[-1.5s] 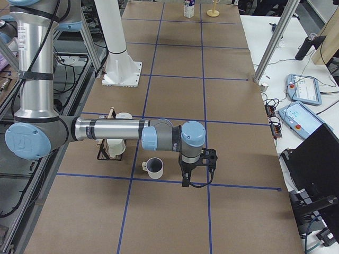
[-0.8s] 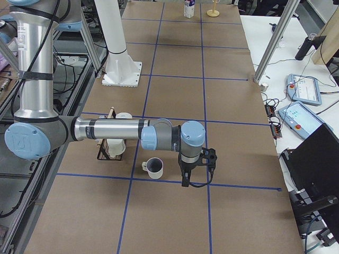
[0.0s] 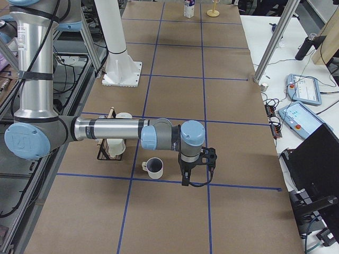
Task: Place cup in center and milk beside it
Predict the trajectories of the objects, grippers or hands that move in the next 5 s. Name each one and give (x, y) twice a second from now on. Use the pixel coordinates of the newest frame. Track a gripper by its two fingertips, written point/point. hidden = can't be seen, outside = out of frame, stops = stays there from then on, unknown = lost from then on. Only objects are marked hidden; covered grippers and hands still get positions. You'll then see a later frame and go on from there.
left gripper: (185, 186)/(185, 183) (185, 186)/(185, 183) (184, 186)/(185, 183) (185, 184)/(186, 181) (186, 182)/(187, 179) (185, 181)/(185, 178) (176, 181)/(177, 178) (168, 181)/(168, 178) (162, 183)/(162, 180) (159, 185)/(160, 181) (158, 186)/(159, 182)

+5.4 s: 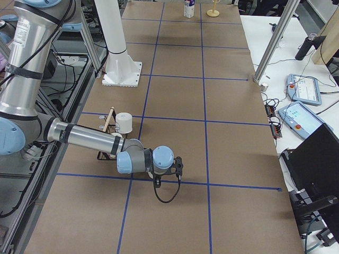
white mug with dark interior: hidden hidden hidden hidden (213, 99) (203, 74) stops
left gripper: (157, 187)/(158, 183) (168, 177)/(168, 173) (178, 167)/(178, 163) (199, 138)/(199, 135) (219, 105)/(219, 102) (205, 76)/(205, 73) (204, 76)/(205, 73) (203, 76)/(204, 73) (205, 75)/(206, 72) (206, 77)/(206, 74) (205, 81)/(206, 78)

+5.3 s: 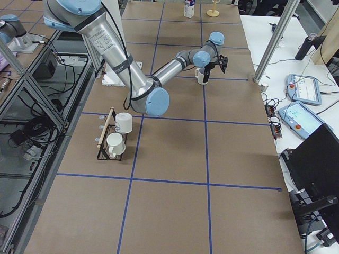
blue and white milk carton: (189, 8) (189, 8) (189, 8) (189, 8) (189, 8) (191, 9) (196, 9) (202, 9) (206, 13) (206, 34) (202, 47)
left gripper: (205, 83)/(206, 80) (205, 84)/(205, 81) (204, 84)/(205, 82) (204, 85)/(205, 82) (204, 85)/(205, 82) (204, 85)/(205, 83) (204, 86)/(205, 83) (204, 86)/(205, 84) (204, 87)/(204, 85) (202, 90)/(203, 87) (202, 91)/(203, 89)
right gripper: outside outside outside outside outside outside outside outside outside (210, 23)/(210, 21) (206, 37)/(206, 34)

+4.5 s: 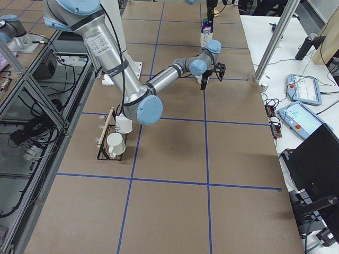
blue and white milk carton: (207, 33) (202, 46) (200, 55) (201, 57) (202, 58) stops
left gripper: (202, 90)/(203, 87) (202, 91)/(203, 89) (202, 92)/(203, 89) (203, 92)/(203, 89) (203, 92)/(203, 89) (204, 97)/(204, 95) (208, 118)/(208, 115) (212, 138)/(212, 135) (213, 153)/(214, 150) (211, 162)/(212, 159) (209, 172)/(210, 168)
right gripper: (210, 22)/(210, 20) (206, 36)/(206, 33) (204, 45)/(204, 42) (205, 45)/(205, 43) (206, 46)/(206, 43) (206, 42)/(206, 39) (205, 28)/(205, 25) (204, 13)/(204, 10) (204, 5)/(204, 3) outside outside

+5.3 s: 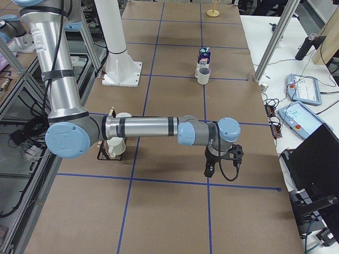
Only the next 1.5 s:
left gripper: (208, 177)/(209, 174) (199, 181)/(200, 178) (190, 185)/(191, 182) (185, 187)/(186, 184)

